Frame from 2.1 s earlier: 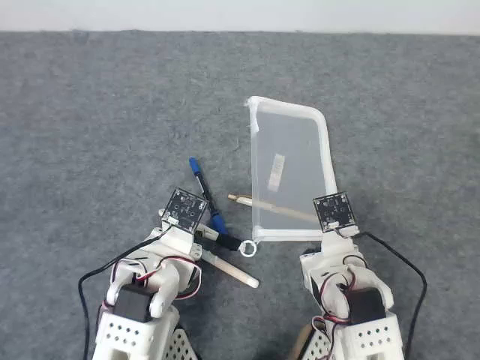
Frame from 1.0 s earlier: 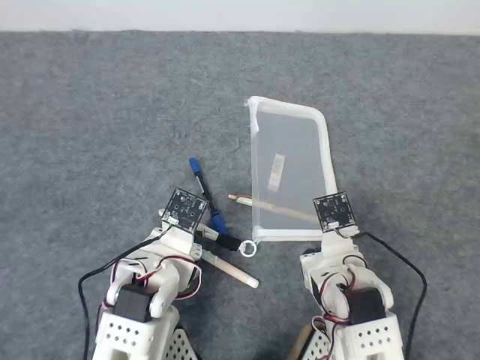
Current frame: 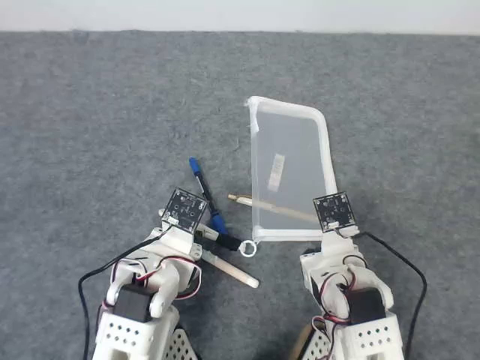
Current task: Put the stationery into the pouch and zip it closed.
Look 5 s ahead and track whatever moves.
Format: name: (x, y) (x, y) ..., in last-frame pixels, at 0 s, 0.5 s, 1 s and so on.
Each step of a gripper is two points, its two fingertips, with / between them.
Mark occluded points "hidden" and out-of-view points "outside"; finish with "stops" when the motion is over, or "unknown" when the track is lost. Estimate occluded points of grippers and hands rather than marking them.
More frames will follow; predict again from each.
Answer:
translucent white zipper pouch: (291, 173) (291, 173) (291, 173) (291, 173) (291, 173) (291, 173) (291, 173) (291, 173) (292, 154) (293, 123) (293, 107)
right gripper: (313, 250)/(323, 248) (313, 250)/(323, 248) (313, 250)/(323, 248) (313, 250)/(323, 248) (318, 246)/(327, 244) (311, 242)/(320, 240) (306, 238)/(316, 235) (302, 236)/(311, 234) (298, 215)/(307, 213) (298, 179)/(307, 177) (287, 162)/(300, 161)

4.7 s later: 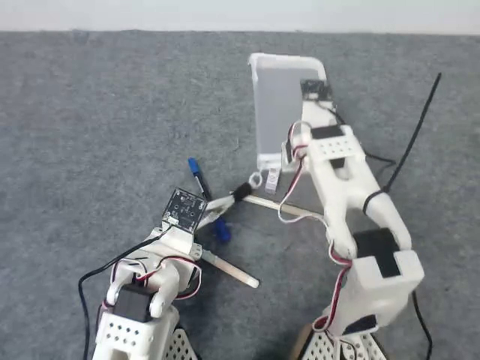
translucent white zipper pouch: (293, 111) (293, 105) (293, 103) (293, 103) (292, 103) (289, 102) (287, 111) (289, 115) (288, 114) (288, 113) (287, 117)
left gripper: (185, 238)/(191, 241) (185, 238)/(191, 241) (185, 238)/(191, 241) (185, 238)/(191, 241) (185, 238)/(191, 241) (185, 238)/(191, 241) (185, 238)/(191, 241) (185, 238)/(191, 241) (178, 225)/(187, 227) (171, 211)/(183, 213) (169, 177)/(203, 184)
right gripper: (298, 164)/(307, 163) (281, 160)/(295, 159) (243, 173)/(270, 171) (243, 177)/(265, 178) (244, 180)/(260, 184) (248, 180)/(257, 180) (252, 178)/(260, 177) (265, 173)/(274, 171) (266, 168)/(276, 165) (267, 163)/(278, 159) (269, 161)/(279, 157)

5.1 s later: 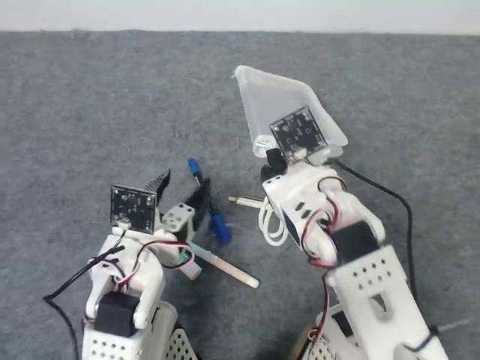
translucent white zipper pouch: (287, 118) (276, 141) (274, 146) (271, 151) (264, 149) (248, 150) (233, 147) (223, 144) (232, 148) (236, 151) (233, 152)
left gripper: (169, 169)/(209, 178) (193, 174)/(236, 183) (197, 175)/(240, 189) (202, 176)/(243, 194) (194, 173)/(224, 179) (188, 167)/(193, 169) (166, 164)/(171, 164) (157, 162)/(162, 164) (163, 162)/(182, 167) (168, 163)/(196, 170) (171, 166)/(193, 172)
right gripper: (269, 161)/(280, 157) (258, 181)/(269, 174) (252, 187)/(263, 179) (246, 193)/(257, 184) (246, 194)/(257, 185) (251, 191)/(262, 182) (269, 176)/(281, 168) (288, 164)/(300, 155) (284, 167)/(297, 158) (281, 169)/(294, 160) (280, 169)/(293, 160)

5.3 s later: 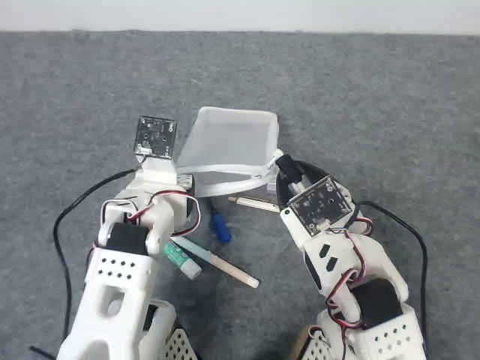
translucent white zipper pouch: (230, 152) (208, 153) (179, 147) (172, 148) (172, 148) (172, 148) (172, 148) (172, 148) (173, 148) (175, 146) (199, 142)
small lilac box with barcode: (275, 174) (275, 174) (275, 174) (275, 174) hidden (275, 174) (276, 176) (277, 177) (279, 177) (284, 175) (284, 175)
left gripper: (171, 170)/(185, 173) (150, 165)/(159, 166) (126, 163)/(134, 162) (121, 166)/(129, 165) (121, 166)/(129, 165) (121, 166)/(129, 165) (121, 166)/(129, 165) (121, 166)/(129, 165) (122, 162)/(130, 161) (124, 154)/(133, 152) (137, 141)/(147, 139)
right gripper: (280, 169)/(293, 160) (283, 171)/(316, 149) (279, 172)/(311, 152) (272, 175)/(303, 161) (266, 173)/(298, 165) (267, 174)/(295, 168) (268, 174)/(291, 169) (269, 173)/(287, 170) (272, 172)/(286, 170) (277, 169)/(291, 167) (277, 169)/(291, 167)

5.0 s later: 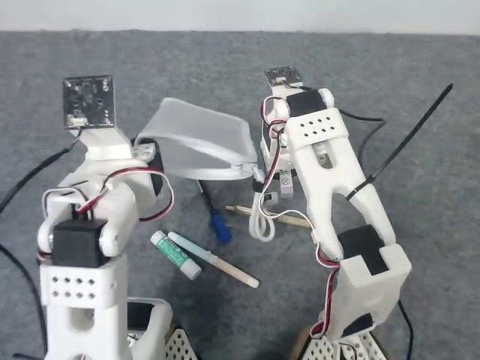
translucent white zipper pouch: (199, 142) (202, 150) (202, 150) (200, 150) (198, 150) (197, 150) (197, 150) (197, 150) (198, 151) (190, 149) (181, 147)
small lilac box with barcode: (284, 175) (293, 170) (304, 166) (269, 159) (235, 151) (208, 146) (195, 142) (192, 142) (192, 146) hidden hidden
left gripper: (137, 141)/(147, 139) (149, 142)/(157, 142) (149, 142)/(157, 142) (146, 142)/(155, 141) (143, 142)/(152, 140) (143, 142)/(151, 140) (143, 141)/(151, 139) (144, 141)/(153, 139) (145, 142)/(155, 140) (137, 142)/(146, 140) (128, 142)/(137, 140)
right gripper: (277, 169)/(291, 167) (286, 164)/(300, 161) (295, 158)/(311, 156) (259, 155)/(277, 149) (222, 152)/(243, 142) (196, 148)/(218, 137) (184, 145)/(206, 134) (181, 146)/(200, 134) (182, 150)/(196, 136) (208, 148)/(226, 134) (234, 146)/(256, 133)

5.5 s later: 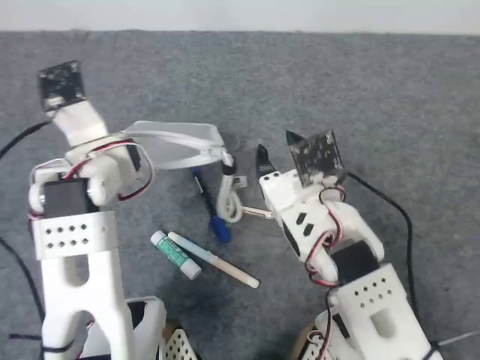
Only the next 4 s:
translucent white zipper pouch: (173, 145) (146, 145) (119, 146) (109, 146) (109, 146) (109, 146) (112, 144) (118, 143) (151, 139)
beige pen with gold clip: (276, 216) (276, 216) (276, 216) hidden hidden hidden (263, 214) (258, 200) (259, 196)
left gripper: (119, 142)/(128, 139) (94, 146)/(102, 143) (68, 150)/(76, 146) (58, 151)/(66, 147) (58, 151)/(66, 147) (58, 151)/(67, 147) (61, 150)/(70, 146) (68, 148)/(76, 144) (99, 140)/(108, 136)
right gripper: (260, 144)/(287, 131) (256, 176)/(281, 160) (251, 208)/(275, 189) (251, 223)/(270, 203) (253, 221)/(265, 206) (253, 214)/(260, 206) (248, 198)/(256, 193) (243, 176)/(252, 172) (241, 166)/(252, 160)

